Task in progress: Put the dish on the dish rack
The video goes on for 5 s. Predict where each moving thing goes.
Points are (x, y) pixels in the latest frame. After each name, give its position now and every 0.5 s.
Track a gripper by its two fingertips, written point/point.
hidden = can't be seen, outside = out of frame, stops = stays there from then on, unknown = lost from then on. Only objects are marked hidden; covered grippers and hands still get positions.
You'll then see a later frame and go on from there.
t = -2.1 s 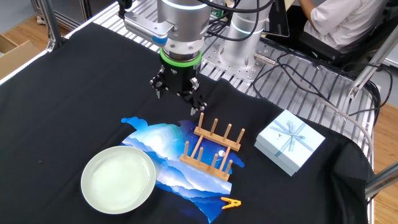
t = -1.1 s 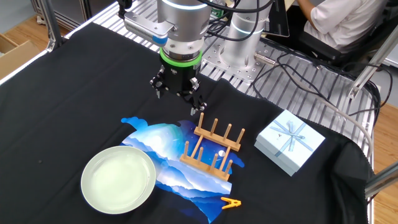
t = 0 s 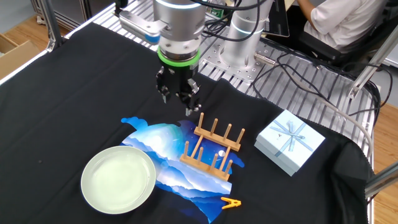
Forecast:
gripper: (189, 113)/(168, 101) (182, 111)/(176, 107) (179, 110)/(179, 110) (179, 114)/(179, 114) (175, 122)/(175, 122) (171, 135)/(171, 135) (168, 147)/(168, 147) (165, 154)/(165, 154) (160, 160)/(160, 160) stops

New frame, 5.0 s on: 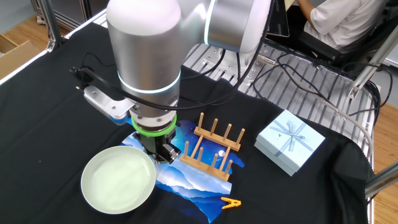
gripper: (159, 162)/(159, 162) (160, 162)/(158, 161) (161, 165)/(155, 161) (164, 165)/(153, 158) (161, 166)/(155, 161) (157, 181)/(151, 177) (156, 186)/(150, 182) (155, 193)/(147, 186) (155, 200)/(144, 190) (153, 200)/(142, 191) (151, 201)/(140, 191)

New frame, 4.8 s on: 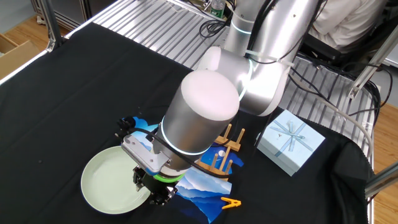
pale green dish: (118, 180) (118, 180) (118, 180) (116, 178) (117, 175) (119, 170) (119, 172) (119, 171) (120, 170) (121, 167) (123, 163)
gripper: (152, 201)/(141, 191) (150, 200)/(139, 190) (148, 197)/(138, 188) (148, 197)/(138, 187) (144, 195)/(142, 192) (145, 190)/(143, 189) (144, 191)/(143, 191) (145, 189)/(144, 189) (145, 188)/(144, 187) (145, 187)/(144, 186) (146, 181)/(145, 180)

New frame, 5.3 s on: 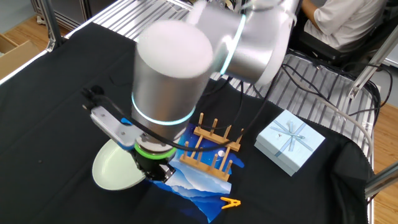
pale green dish: (124, 161) (133, 152) (144, 142) (162, 132) (181, 120) (187, 118) (190, 119) (191, 120) (191, 122) (189, 124) (187, 125)
gripper: (148, 177)/(147, 176) (155, 168)/(154, 167) (168, 156)/(167, 155) (182, 145)/(182, 145) (198, 134)/(198, 133) (202, 132)/(201, 131) (203, 133)/(202, 132) (202, 135)/(202, 135) stops

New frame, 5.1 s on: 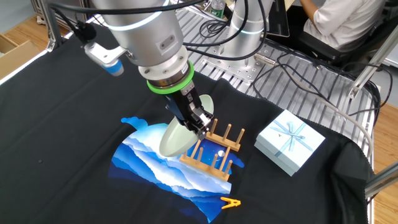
pale green dish: (187, 126) (188, 125) (194, 124) (203, 121) (213, 118) (222, 117) (227, 118) (231, 119) (232, 120) (233, 122) (232, 123)
gripper: (203, 137)/(202, 136) (203, 136)/(202, 136) (209, 134)/(208, 134) (217, 132)/(216, 131) (229, 129)/(228, 129) (240, 128)/(239, 127) (242, 128)/(242, 128) (243, 130)/(243, 129) (244, 130)/(243, 130) (244, 132)/(244, 132) (243, 134)/(243, 133)

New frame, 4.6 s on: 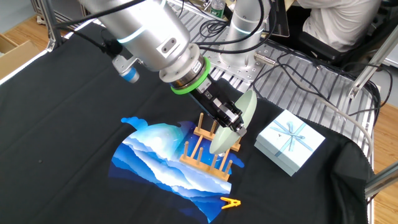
pale green dish: (233, 122) (232, 124) (231, 124) (230, 124) (229, 124) (228, 125) (227, 126) (226, 127) (225, 129) (223, 132) (223, 133)
gripper: (244, 132)/(244, 132) (243, 134)/(242, 133) (240, 135)/(240, 134) (240, 134)/(239, 134) (239, 134)/(238, 133) (239, 134)/(238, 134) (237, 136)/(236, 135) (235, 137)/(235, 136) (234, 139)/(233, 138) (230, 141)/(229, 141) (230, 142)/(229, 142)

